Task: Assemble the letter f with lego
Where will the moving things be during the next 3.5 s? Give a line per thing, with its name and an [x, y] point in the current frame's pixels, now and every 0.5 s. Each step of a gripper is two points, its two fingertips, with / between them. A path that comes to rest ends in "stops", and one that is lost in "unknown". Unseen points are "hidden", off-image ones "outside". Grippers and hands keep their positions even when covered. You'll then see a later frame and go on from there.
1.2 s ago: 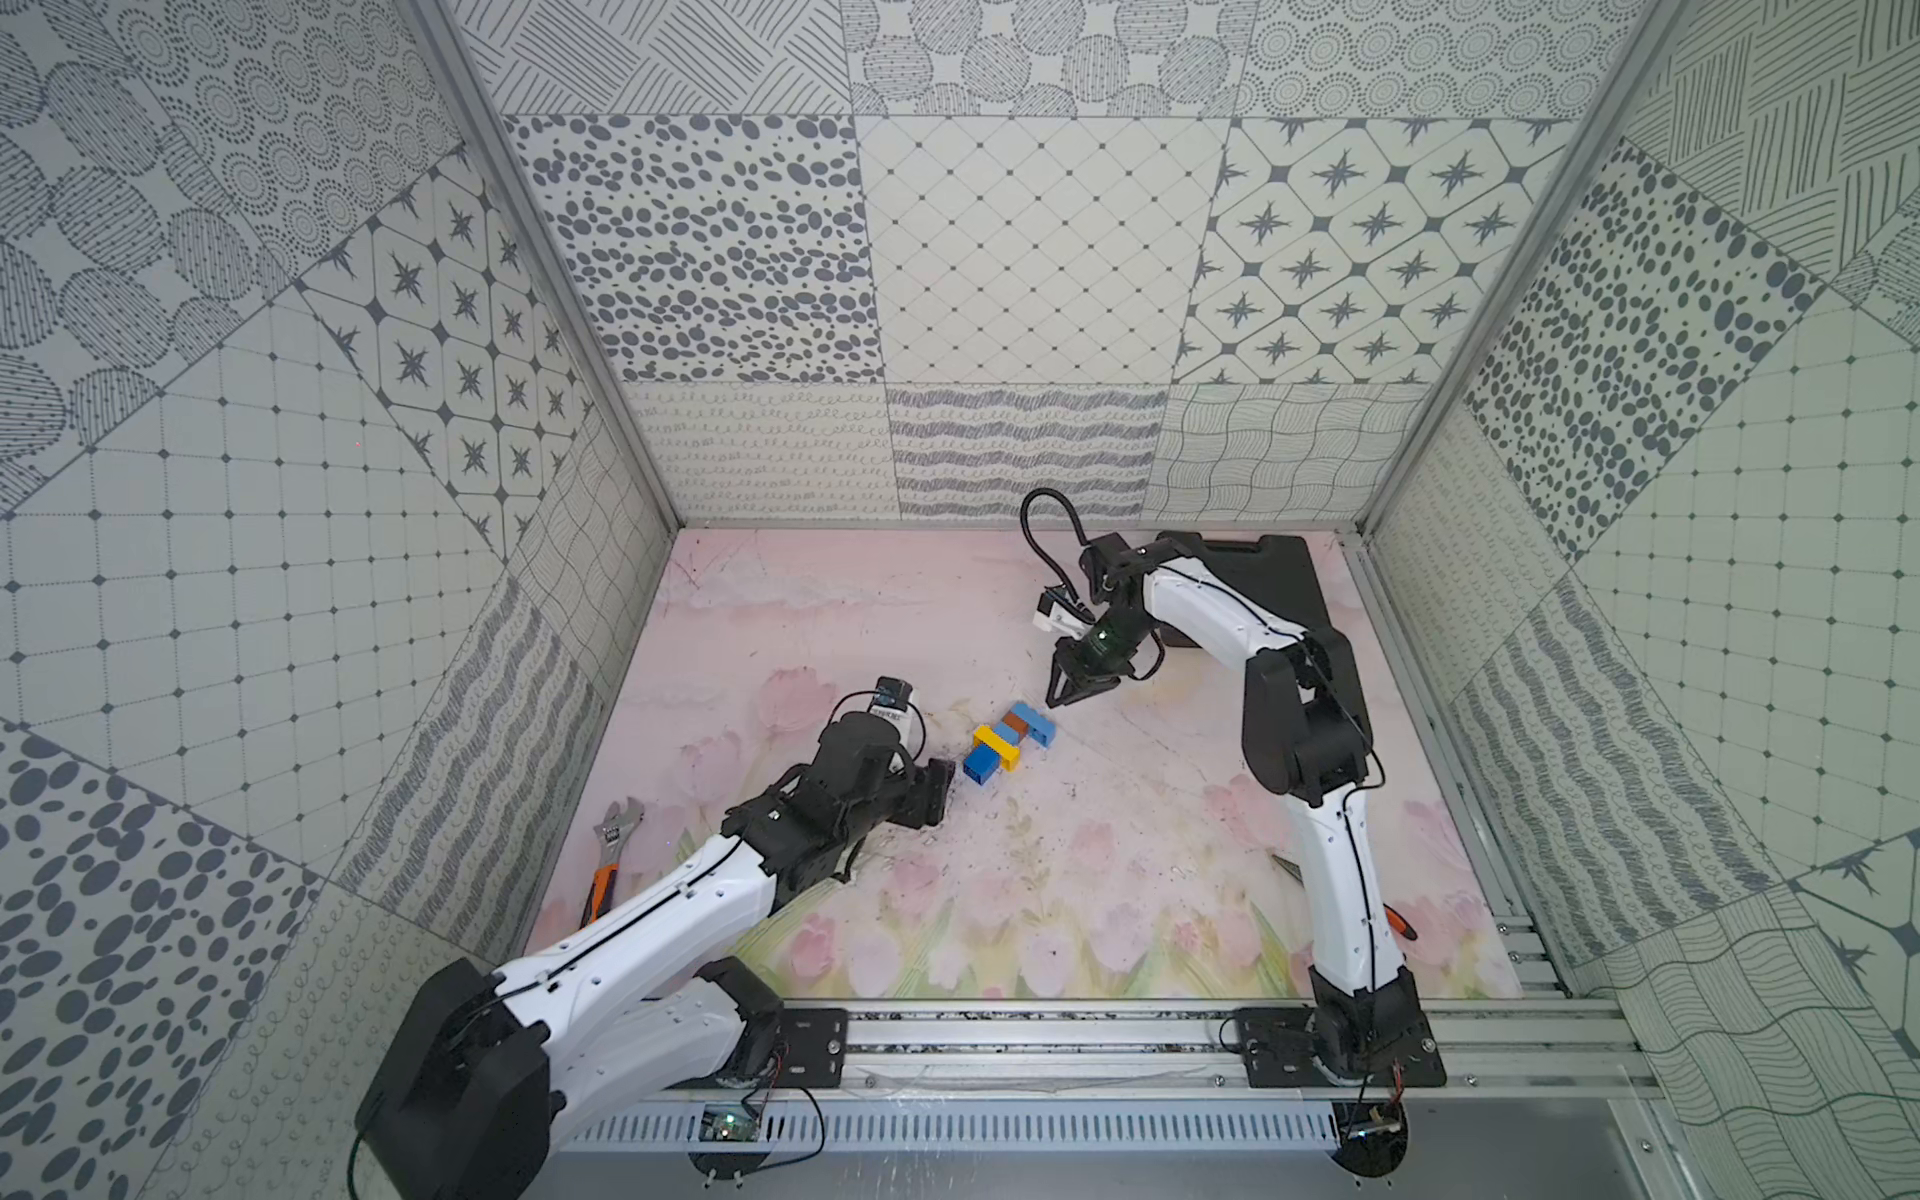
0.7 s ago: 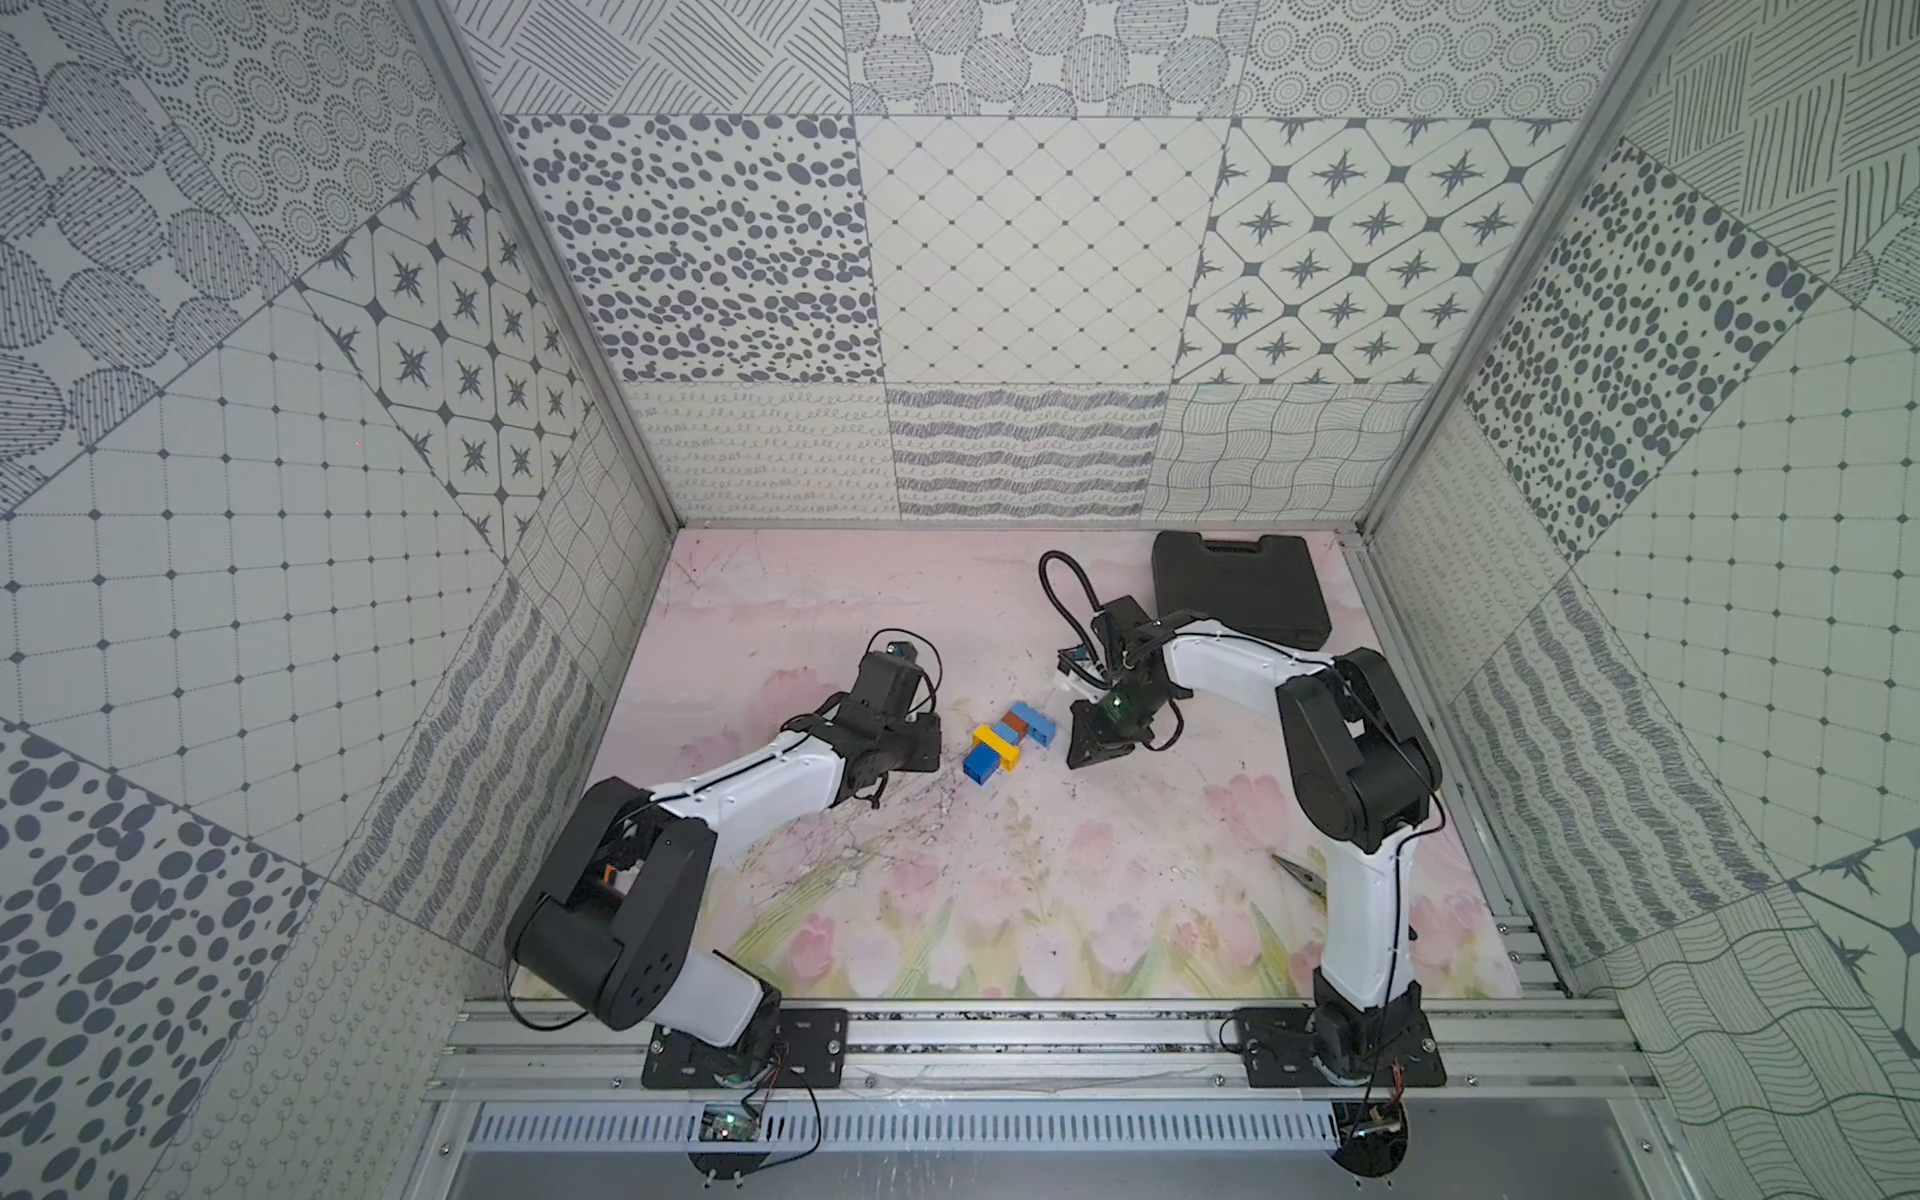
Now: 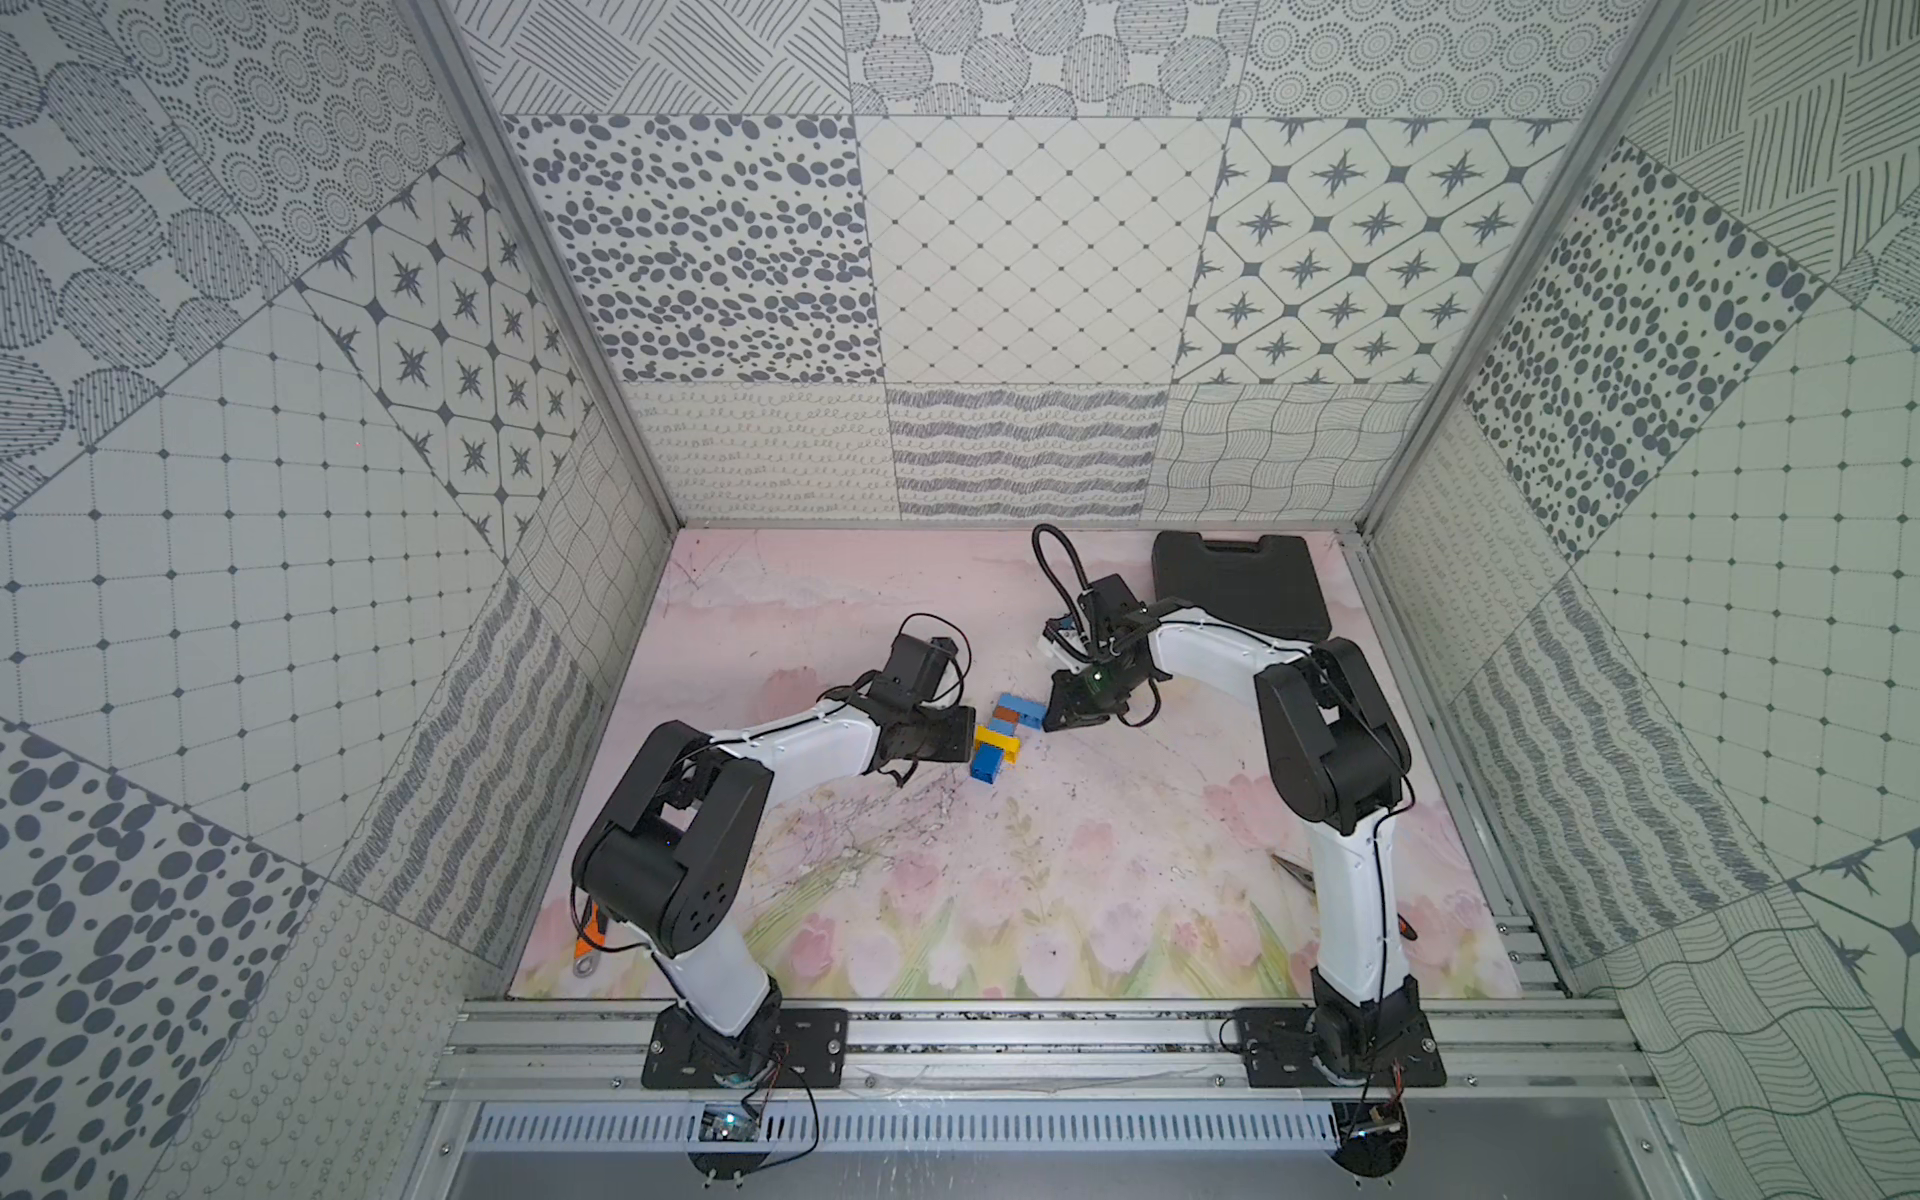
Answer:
robot's left gripper: [968, 739]/[972, 739] [980, 745]/[985, 745] [906, 685]/[960, 691] [791, 648]/[873, 644] [710, 732]/[788, 716] [733, 732]/[806, 721] [743, 708]/[815, 701] [745, 702]/[817, 695]
robot's right gripper: [1043, 727]/[1051, 727] [1038, 711]/[1047, 710] [1093, 666]/[1144, 656] [1208, 653]/[1286, 651] [1245, 677]/[1319, 682] [1238, 668]/[1307, 674] [1220, 682]/[1286, 682] [1218, 680]/[1284, 679]

